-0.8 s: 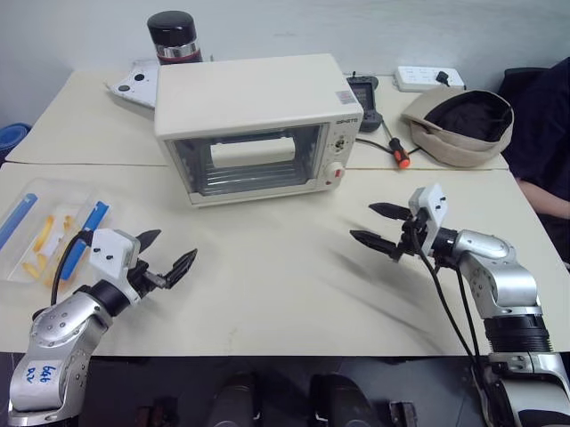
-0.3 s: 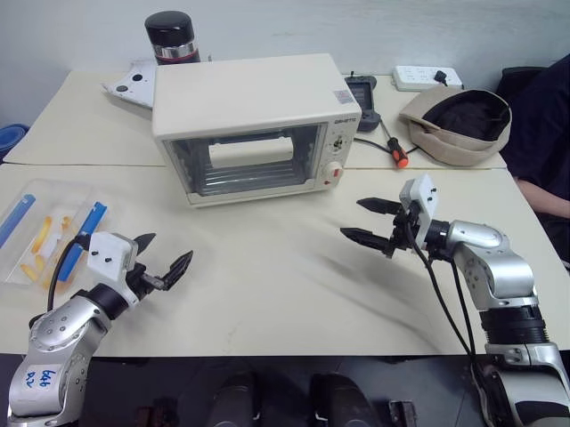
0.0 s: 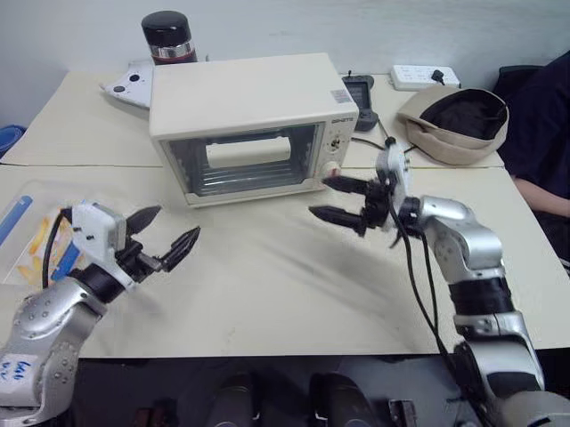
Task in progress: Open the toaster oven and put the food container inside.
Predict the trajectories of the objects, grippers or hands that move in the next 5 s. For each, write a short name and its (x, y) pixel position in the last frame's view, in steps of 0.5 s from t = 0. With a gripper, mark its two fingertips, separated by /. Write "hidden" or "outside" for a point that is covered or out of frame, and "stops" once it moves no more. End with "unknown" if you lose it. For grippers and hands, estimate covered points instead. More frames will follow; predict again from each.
glass toaster oven door with white handle: (249, 164) (240, 165) (242, 178) (247, 188) (256, 200) (259, 222) (256, 232) stops
left gripper: (161, 206)/(200, 227) (153, 182)/(195, 213) (146, 162)/(177, 181) (177, 172)/(192, 184) (209, 187)/(212, 191) (218, 230)/(220, 234) (165, 252)/(180, 257) outside outside (21, 264)/(20, 274) (22, 260)/(21, 269)
right gripper: (322, 181)/(308, 209) (277, 155)/(265, 185) (279, 174)/(266, 211) (284, 192)/(272, 228) (322, 218)/(315, 254) (344, 223)/(338, 263) (331, 213)/(333, 256) (301, 201)/(313, 245) (290, 195)/(305, 239) (294, 192)/(305, 237) (308, 194)/(318, 240)

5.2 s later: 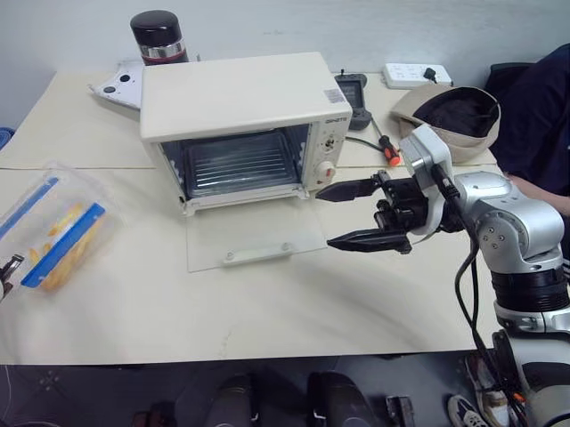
glass toaster oven door with white handle: (253, 233) (253, 233) (260, 230) (264, 229) (265, 229) (265, 229) (263, 229) (261, 229) (258, 229) (254, 230) (252, 224)
clear food container with blue clips: (51, 230) (118, 256) (202, 212) (246, 206) (254, 207) (254, 207) (253, 199) (248, 174) (242, 152) stops
left gripper: (23, 257)/(21, 266) (65, 260)/(64, 270) (150, 210)/(149, 225) (194, 211)/(201, 223) (204, 200)/(207, 207) (184, 197)/(187, 202) (207, 231)/(210, 235) (224, 205)/(226, 209) (223, 172)/(226, 176) (194, 190)/(204, 210) (137, 205)/(160, 249)
right gripper: (315, 196)/(326, 242) (359, 200)/(364, 243) (369, 202)/(368, 244) (378, 197)/(370, 237) (374, 201)/(364, 239) (356, 231)/(353, 249) (311, 248)/(311, 252) (277, 209)/(277, 212) (280, 164)/(279, 167) (305, 199)/(304, 202) (321, 243)/(320, 246)

